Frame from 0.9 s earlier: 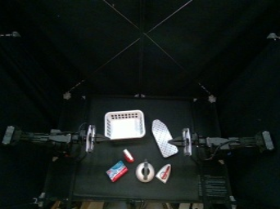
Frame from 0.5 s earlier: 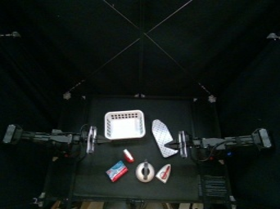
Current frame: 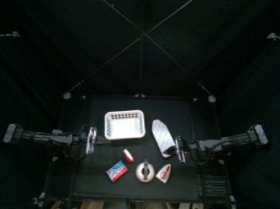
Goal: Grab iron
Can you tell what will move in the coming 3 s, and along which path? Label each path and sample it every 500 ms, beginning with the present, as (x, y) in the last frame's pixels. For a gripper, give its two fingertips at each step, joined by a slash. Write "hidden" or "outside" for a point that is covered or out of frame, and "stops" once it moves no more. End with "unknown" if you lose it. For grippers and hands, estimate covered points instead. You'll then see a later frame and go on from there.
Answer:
robot's right gripper: (164, 154)/(164, 153) (165, 157)/(165, 157) (166, 173)/(166, 173) (164, 176)/(163, 174) (166, 182)/(162, 174) (166, 180)/(162, 173) (165, 179)/(163, 176)

